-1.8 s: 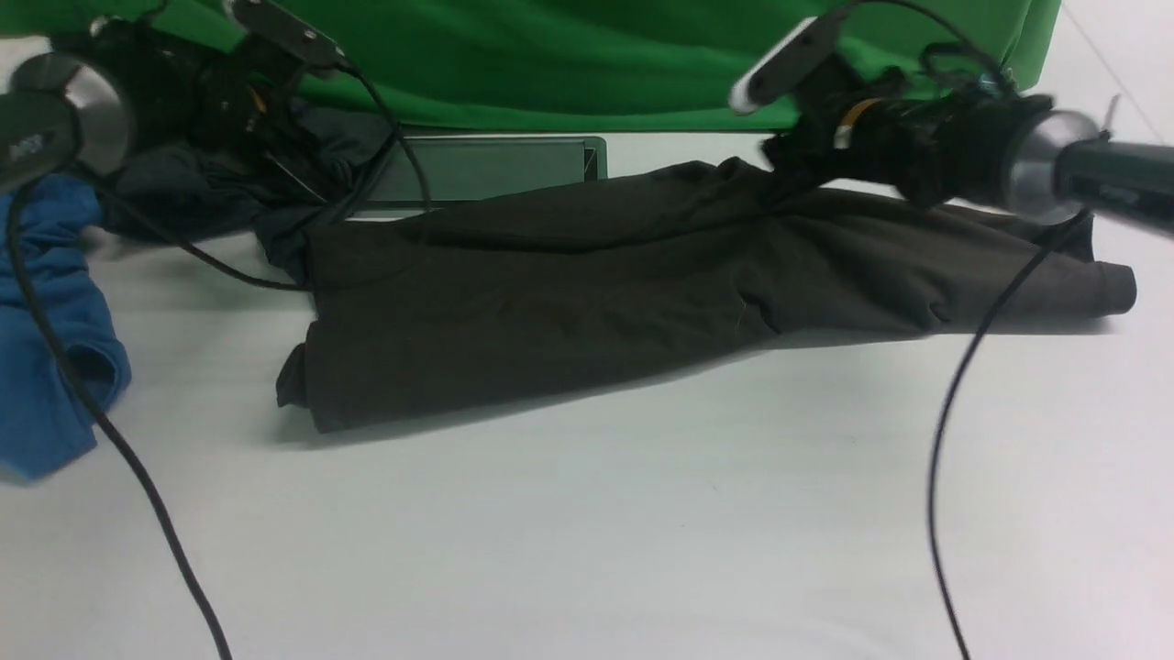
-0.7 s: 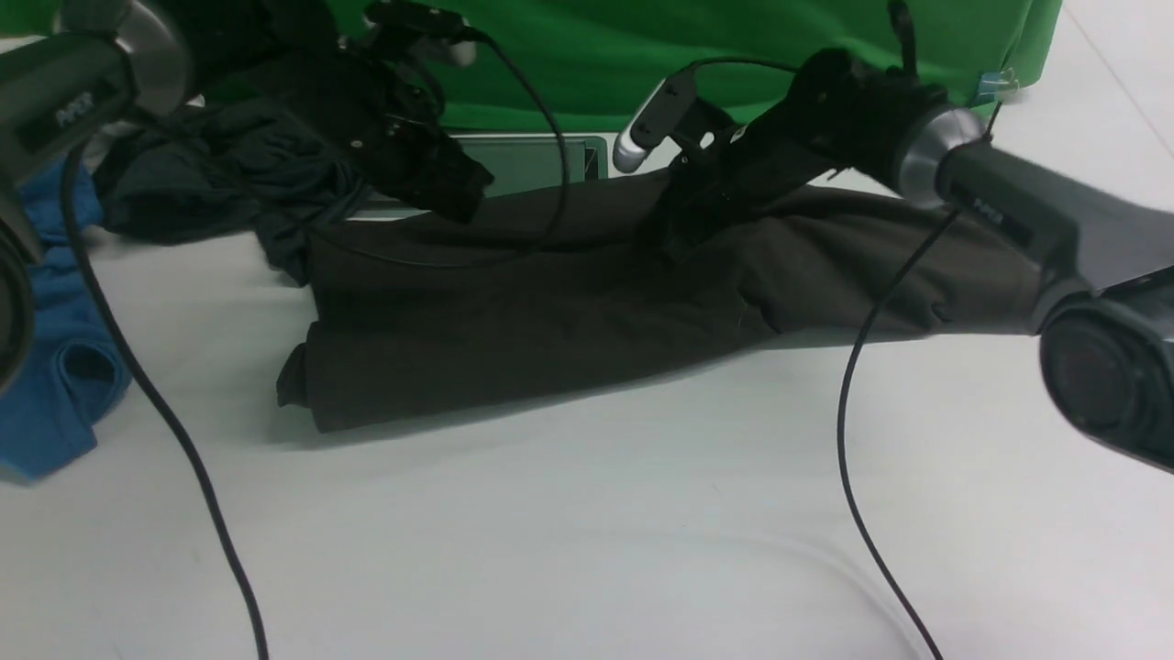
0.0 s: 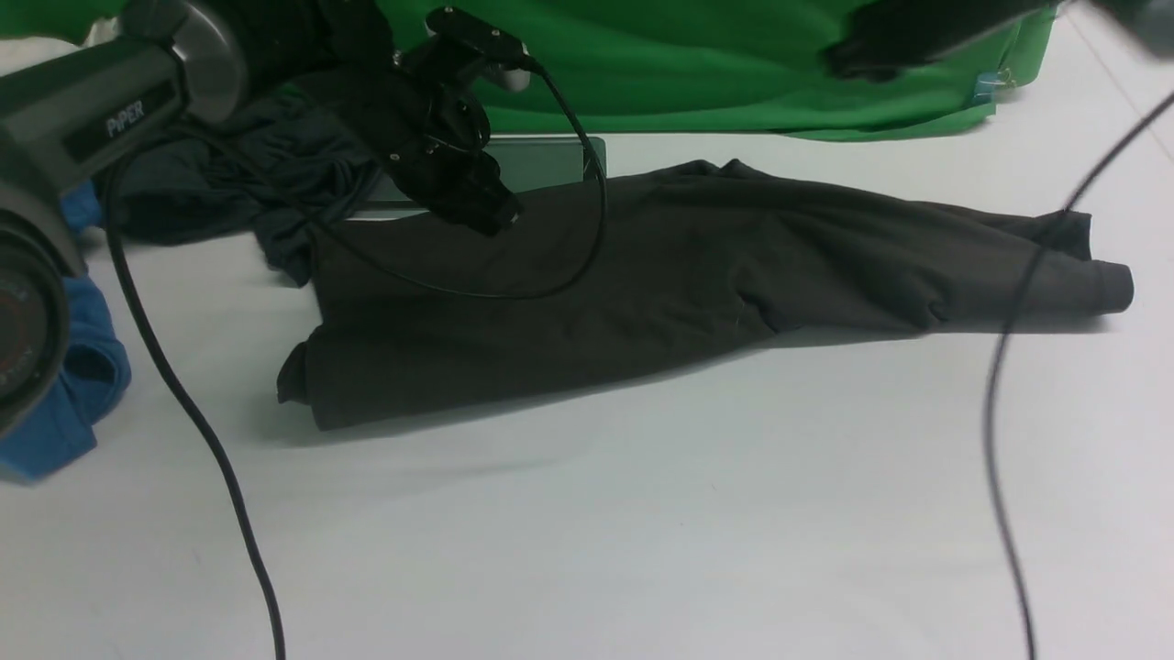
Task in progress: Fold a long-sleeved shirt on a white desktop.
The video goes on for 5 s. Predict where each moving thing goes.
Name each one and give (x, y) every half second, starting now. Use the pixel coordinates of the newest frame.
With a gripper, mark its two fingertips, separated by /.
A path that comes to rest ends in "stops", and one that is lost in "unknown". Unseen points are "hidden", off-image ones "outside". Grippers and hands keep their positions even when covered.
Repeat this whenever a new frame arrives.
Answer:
dark grey long-sleeved shirt: (664, 290) (664, 290) (664, 290) (664, 290) (670, 288) (681, 286) (681, 286) (681, 286) (706, 289) (815, 305) (838, 301)
robot's left gripper: (494, 222)/(496, 222) (500, 247)/(501, 249) (460, 351)/(462, 352) (458, 354)/(460, 355) (449, 355)/(451, 356) (450, 354)/(451, 355) (451, 357)/(452, 358) (452, 356)/(454, 357) (456, 302)/(457, 303) (456, 171)/(458, 173) (357, 217)/(360, 219)
robot's right gripper: (842, 71)/(862, 64) (1062, 183)/(1100, 179) (1009, 271)/(1072, 285) (1028, 276)/(1055, 281) (1070, 227)/(1075, 227) (1078, 173)/(1093, 172) (1082, 200)/(1163, 203) (1040, 246)/(1111, 254) (1053, 256)/(1059, 257) outside (1060, 17)/(1068, 19)

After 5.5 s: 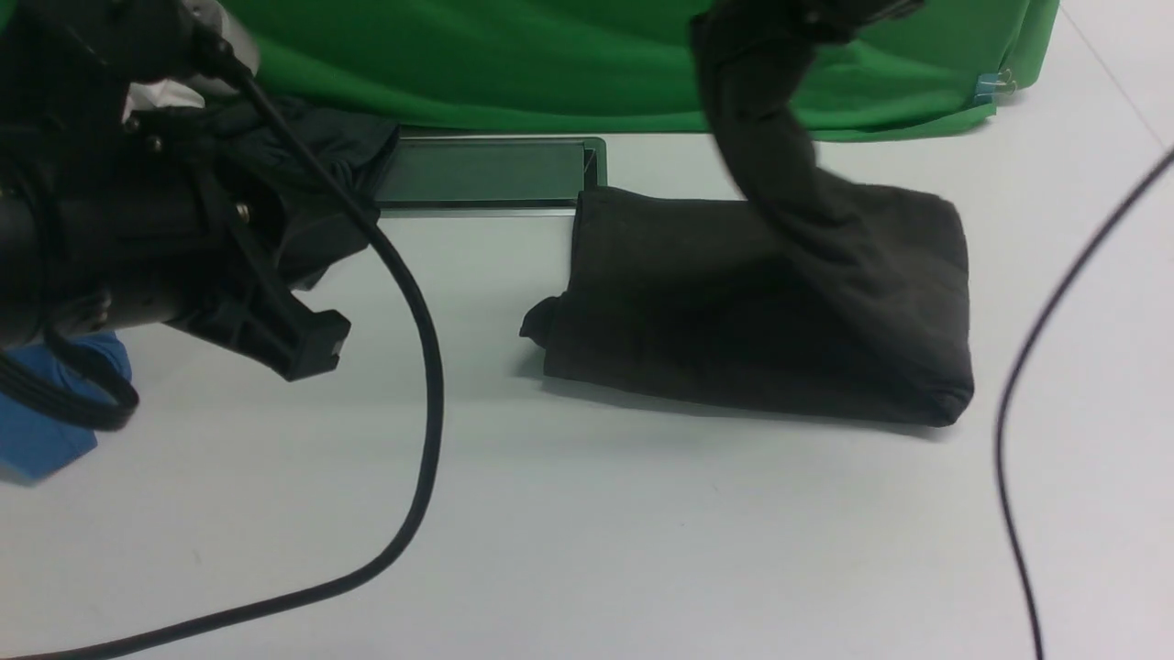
dark grey long-sleeved shirt: (772, 280) (756, 294) (741, 306) stops
robot's left gripper: (354, 214)/(356, 217) (353, 218)/(356, 220) (353, 220)/(356, 222) (374, 241)/(377, 243) (368, 236)/(371, 238) (252, 220)/(255, 222) (136, 407)/(139, 410) (101, 428)/(105, 431) stops
robot's right gripper: (714, 47)/(721, 48) (616, 110)/(638, 114) (733, 51)/(762, 50) (763, 352)/(765, 351) (828, 254)/(832, 253) (897, 260)/(901, 260) (920, 197)/(925, 197) outside outside outside outside

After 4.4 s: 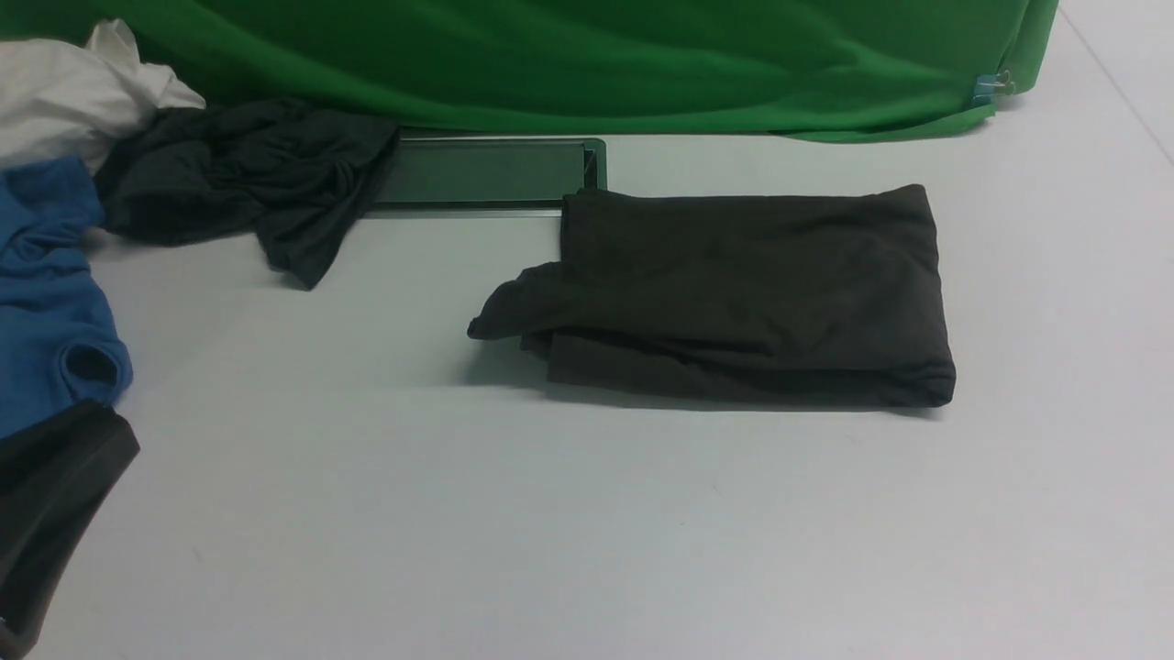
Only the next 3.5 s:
robot's left gripper: (101, 429)/(105, 431) (101, 430)/(105, 432) (100, 431)/(104, 433) (100, 431)/(104, 433) (71, 409)/(76, 411) (97, 565)/(100, 566) stops

